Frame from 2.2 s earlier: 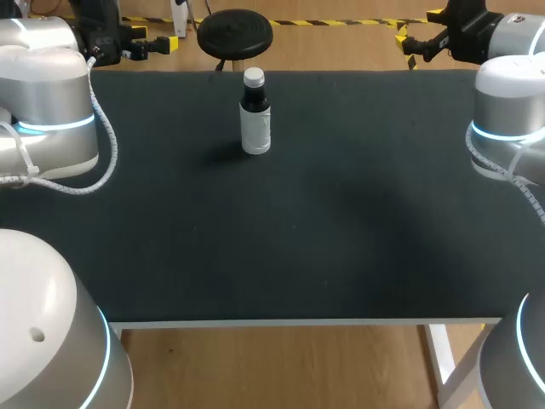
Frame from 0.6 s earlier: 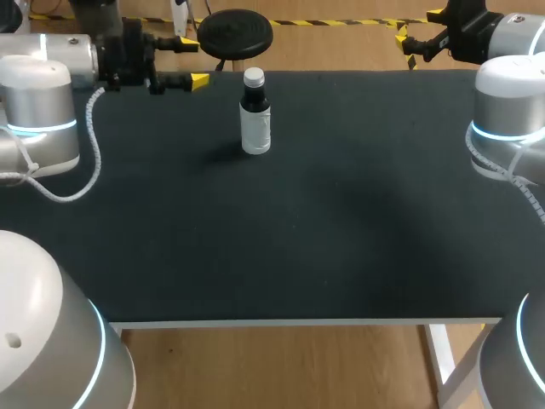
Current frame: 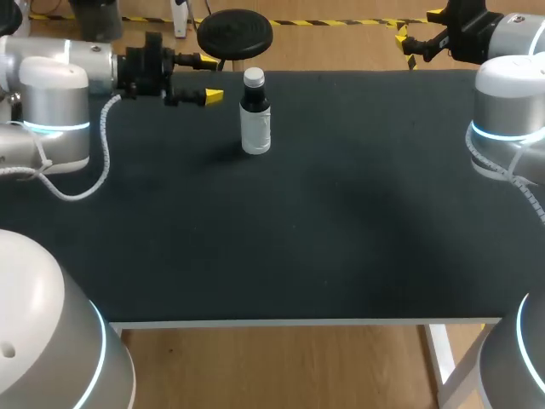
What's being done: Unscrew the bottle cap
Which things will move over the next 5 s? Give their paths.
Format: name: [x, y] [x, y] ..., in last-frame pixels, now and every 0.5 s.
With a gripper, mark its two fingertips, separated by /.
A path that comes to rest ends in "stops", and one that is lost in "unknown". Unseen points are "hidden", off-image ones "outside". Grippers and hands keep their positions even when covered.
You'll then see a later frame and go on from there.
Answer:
robot's left gripper: [218, 66]/[223, 92] [233, 73]/[236, 98] [246, 75]/[247, 99] [256, 76]/[256, 100] [260, 78]/[260, 102] [262, 80]/[261, 104] [262, 83]/[262, 98] stops

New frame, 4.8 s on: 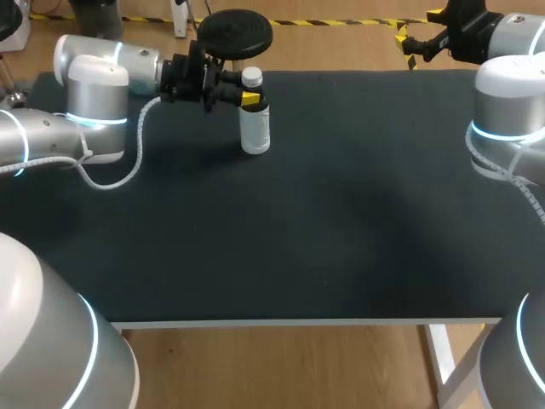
robot's right gripper: [395, 38]/[423, 17] [395, 38]/[423, 17] [386, 47]/[408, 21] [368, 57]/[375, 26] [348, 61]/[348, 35] [340, 58]/[336, 35] [341, 56]/[338, 33] [302, 61]/[299, 40] [283, 62]/[278, 42] [273, 68]/[265, 48] [266, 73]/[258, 53]

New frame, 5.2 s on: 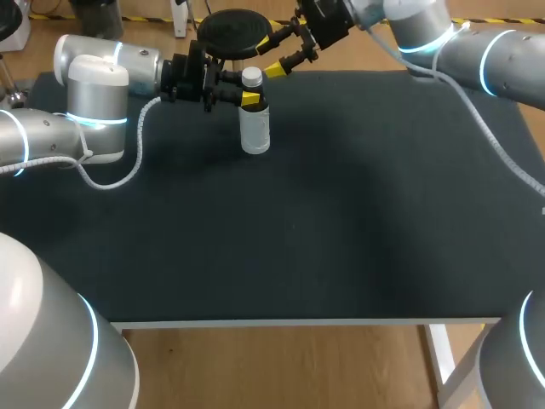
robot's right gripper: [263, 74]/[255, 54] [260, 77]/[251, 56] [259, 79]/[251, 58] [254, 82]/[246, 60] [251, 85]/[243, 63] [248, 86]/[241, 67] [247, 83]/[243, 72] [252, 85]/[246, 74] [252, 83]/[242, 72] [256, 84]/[243, 73] [257, 87]/[239, 73]

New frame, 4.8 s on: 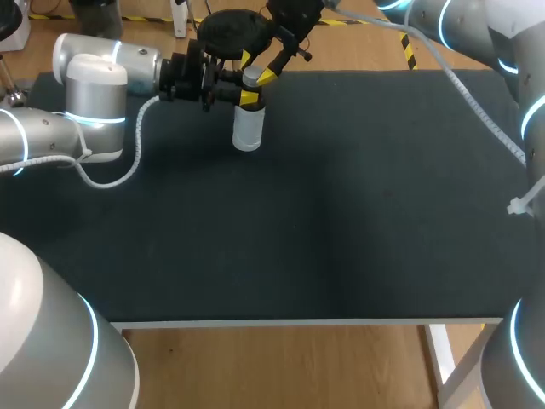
robot's right gripper: [255, 85]/[242, 75] [263, 84]/[236, 64] [257, 81]/[239, 63] [259, 80]/[244, 62] [259, 84]/[247, 64] [253, 88]/[246, 63] [254, 89]/[249, 63] [254, 87]/[248, 62] [251, 87]/[246, 66] [251, 84]/[247, 74] [252, 85]/[244, 74]

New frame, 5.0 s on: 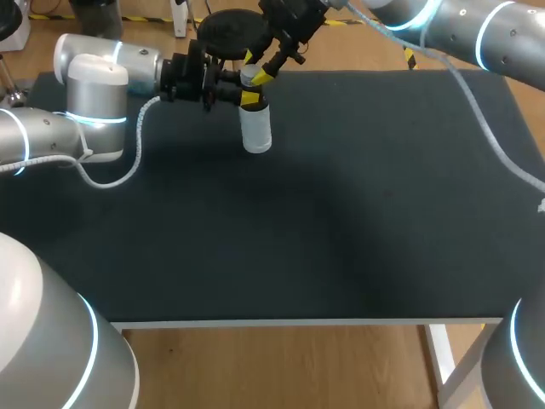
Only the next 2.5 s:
white bottle cap: [250, 74] [249, 71] [269, 56] [293, 70] [313, 84] [328, 95]
robot's right gripper: [252, 85]/[244, 74] [252, 81]/[241, 71] [271, 68]/[261, 59] [298, 79]/[291, 70] [313, 94]/[311, 85] [325, 108]/[326, 100]

